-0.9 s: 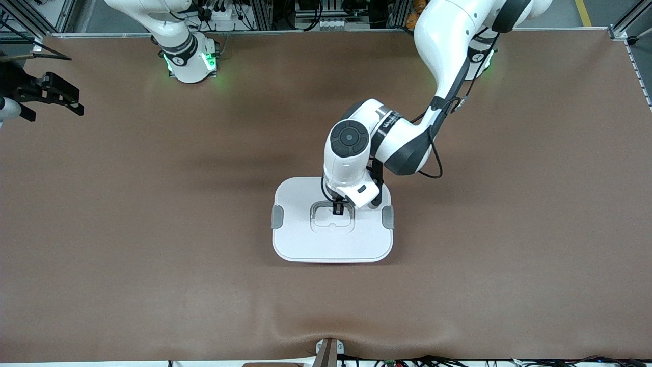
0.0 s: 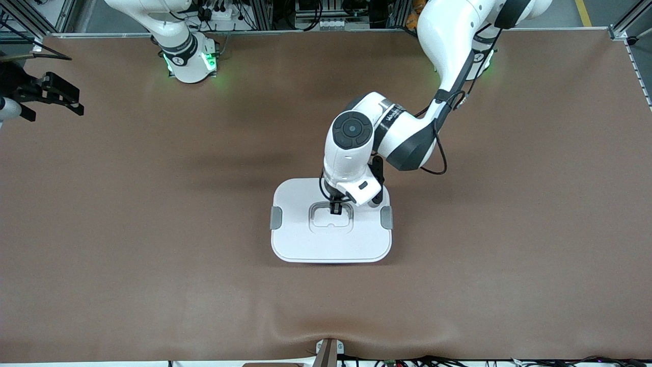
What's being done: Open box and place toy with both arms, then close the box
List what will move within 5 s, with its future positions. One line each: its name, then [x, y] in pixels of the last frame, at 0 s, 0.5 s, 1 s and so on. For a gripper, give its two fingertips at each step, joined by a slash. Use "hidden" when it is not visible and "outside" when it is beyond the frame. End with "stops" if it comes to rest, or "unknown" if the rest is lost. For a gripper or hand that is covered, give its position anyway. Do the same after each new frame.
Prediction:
robot's left gripper: [336, 202]/[336, 201] [338, 203]/[338, 203] [353, 217]/[352, 200] [403, 229]/[401, 194] [469, 214]/[472, 176] [522, 174]/[533, 141] [547, 139]/[572, 114] [544, 119]/[583, 106] [555, 101]/[603, 101] [535, 100]/[582, 102] [536, 101]/[583, 102]

